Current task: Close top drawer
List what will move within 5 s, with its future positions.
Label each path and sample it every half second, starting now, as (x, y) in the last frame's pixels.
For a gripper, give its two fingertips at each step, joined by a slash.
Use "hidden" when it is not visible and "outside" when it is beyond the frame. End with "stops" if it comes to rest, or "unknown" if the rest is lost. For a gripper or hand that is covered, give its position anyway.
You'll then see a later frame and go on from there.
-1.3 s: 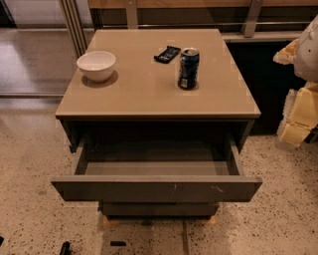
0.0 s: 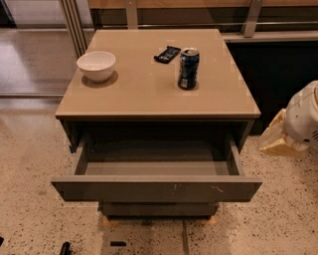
grey top drawer: (157, 166) (157, 166) (157, 166) (157, 166) (157, 166) (157, 166) (157, 165) (157, 164) (157, 160) (157, 154) (157, 150)
robot gripper with yellow fingers: (260, 145)/(259, 149) (254, 159)/(253, 163) (248, 172)/(247, 177) (241, 186)/(241, 190) (230, 197)/(230, 201) (221, 204)/(222, 209) (217, 200)/(217, 204) (214, 189)/(214, 193) (210, 179)/(210, 183) (205, 169)/(205, 173) (201, 160)/(201, 164)

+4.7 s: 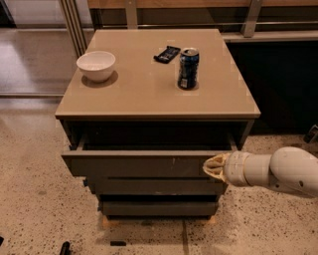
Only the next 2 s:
grey top drawer: (157, 152) (157, 149) (157, 147) stops
robot gripper with yellow fingers: (204, 165)/(204, 169) (200, 157)/(200, 161) (199, 159)/(199, 163) (200, 165)/(200, 169) (201, 171)/(201, 175)

